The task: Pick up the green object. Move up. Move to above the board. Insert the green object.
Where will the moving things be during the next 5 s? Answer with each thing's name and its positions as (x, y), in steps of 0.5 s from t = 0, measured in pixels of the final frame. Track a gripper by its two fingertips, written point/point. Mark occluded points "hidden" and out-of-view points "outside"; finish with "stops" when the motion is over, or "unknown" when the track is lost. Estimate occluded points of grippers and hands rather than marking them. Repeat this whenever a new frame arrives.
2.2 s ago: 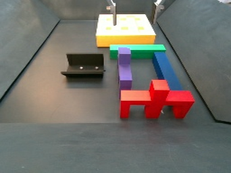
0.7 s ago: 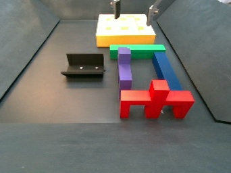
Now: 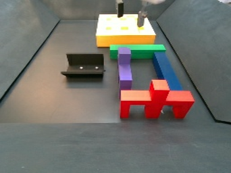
green rectangular bar: (137, 52) (137, 52) (137, 52) (137, 52) (137, 52) (137, 52) (137, 52) (137, 52) (136, 51) (136, 46) (138, 39)
gripper: (120, 16)/(139, 25) (124, 25)/(135, 36) (131, 31)/(138, 42) (136, 39)/(141, 49) (137, 42)/(141, 53) (138, 44)/(141, 55) (138, 47)/(140, 52) (138, 46)/(139, 51) (139, 46)/(141, 52) (137, 43)/(139, 47) (140, 19)/(143, 23)

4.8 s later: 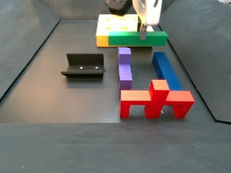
green rectangular bar: (138, 39) hidden hidden hidden hidden hidden hidden hidden hidden (132, 1) (130, 10)
gripper: (139, 33)/(141, 37) outside outside outside outside outside outside outside outside outside (125, 7)/(133, 7)

